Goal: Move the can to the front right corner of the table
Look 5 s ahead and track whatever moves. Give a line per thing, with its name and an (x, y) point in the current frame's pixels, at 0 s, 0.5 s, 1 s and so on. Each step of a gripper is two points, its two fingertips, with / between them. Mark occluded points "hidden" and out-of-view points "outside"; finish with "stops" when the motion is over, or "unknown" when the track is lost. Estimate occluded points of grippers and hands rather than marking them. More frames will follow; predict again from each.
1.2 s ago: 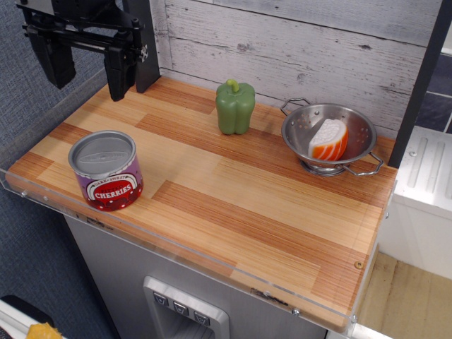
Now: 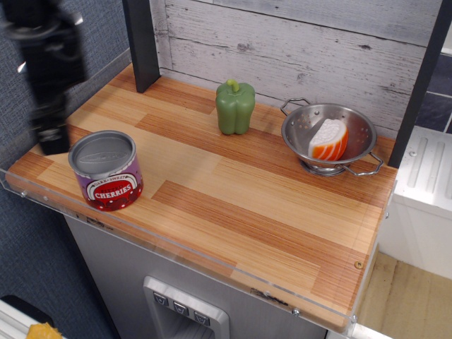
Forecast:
can of cherries: (107, 170) (107, 170) (107, 170) (107, 170) (116, 171) (142, 177) (188, 191) (237, 206) (276, 217) (292, 217) (295, 217)
black robot gripper: (61, 121)/(55, 153) (56, 129)/(49, 160) (52, 136)/(43, 168) (54, 147)/(43, 179) (75, 153)/(64, 187) (102, 161)/(93, 197) (146, 174)/(139, 212) (194, 187)/(188, 227) (229, 196)/(225, 237) (239, 197)/(240, 240) (206, 163)/(219, 199)

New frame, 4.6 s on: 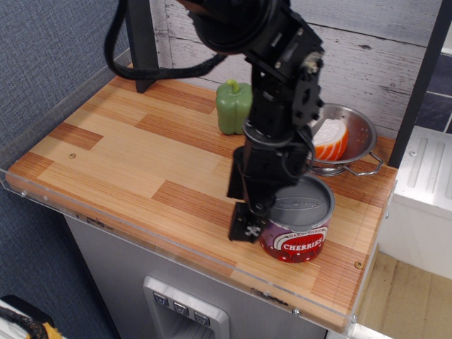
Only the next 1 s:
black robot gripper: (241, 198)/(244, 241) (197, 155)/(213, 189) (153, 112)/(182, 137)

